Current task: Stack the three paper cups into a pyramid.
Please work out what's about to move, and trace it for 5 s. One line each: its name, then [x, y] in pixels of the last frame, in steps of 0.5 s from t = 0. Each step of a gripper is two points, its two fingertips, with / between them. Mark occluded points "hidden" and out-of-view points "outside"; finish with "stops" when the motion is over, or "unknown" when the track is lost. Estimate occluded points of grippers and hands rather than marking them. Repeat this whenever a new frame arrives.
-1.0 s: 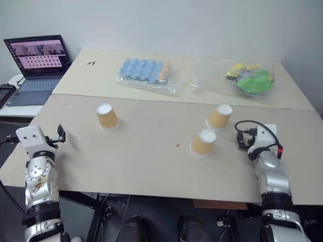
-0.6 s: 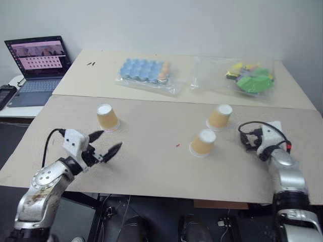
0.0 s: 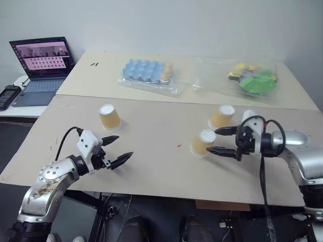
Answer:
tan paper cup: [203, 143] [196, 144] [195, 142] [173, 136] [159, 133] [159, 133] [159, 133] [159, 133] [159, 132] [154, 132] [152, 131]
tan paper cup: [220, 118] [220, 118] [220, 118] [220, 118] [220, 118] [220, 118] [219, 117] [214, 114] [198, 115] [181, 130] [173, 135]
left gripper: [120, 137]/[133, 152] [119, 134]/[133, 149] [117, 134]/[132, 149] [117, 134]/[132, 149] [117, 135]/[132, 150] [117, 134]/[132, 149] [116, 134]/[131, 148] [115, 135]/[131, 149] [115, 135]/[130, 150] stops
right gripper: [206, 149]/[214, 132] [196, 145]/[204, 129] [191, 142]/[199, 127] [168, 137]/[175, 121] [163, 132]/[170, 116] [195, 125]/[206, 113] [212, 117]/[225, 108] [207, 111]/[219, 103] [191, 114]/[202, 104] [174, 131]/[182, 117] [165, 137]/[172, 120]

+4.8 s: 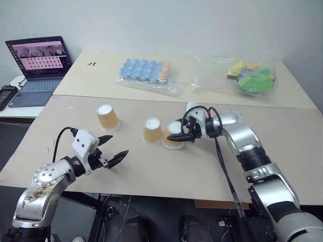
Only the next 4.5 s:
tan paper cup: [107, 117] [107, 117] [107, 117] [107, 117] [108, 118] [108, 118] [149, 73] [163, 93] [168, 108] [167, 114]
left gripper: [113, 136]/[129, 150] [113, 136]/[129, 151] [83, 135]/[102, 145] [96, 116]/[113, 127] [106, 108]/[119, 118] [111, 107]/[119, 115] [152, 60]/[161, 73] [167, 81]/[174, 97] [174, 93]/[179, 113] [174, 96]/[179, 119]
right gripper: [167, 138]/[174, 122] [163, 135]/[168, 118] [181, 114]/[190, 95] [182, 118]/[192, 99] [183, 119]/[194, 101] [184, 119]/[195, 101] [186, 114]/[199, 98] [188, 119]/[202, 104] [189, 121]/[203, 106] [189, 121]/[204, 106]

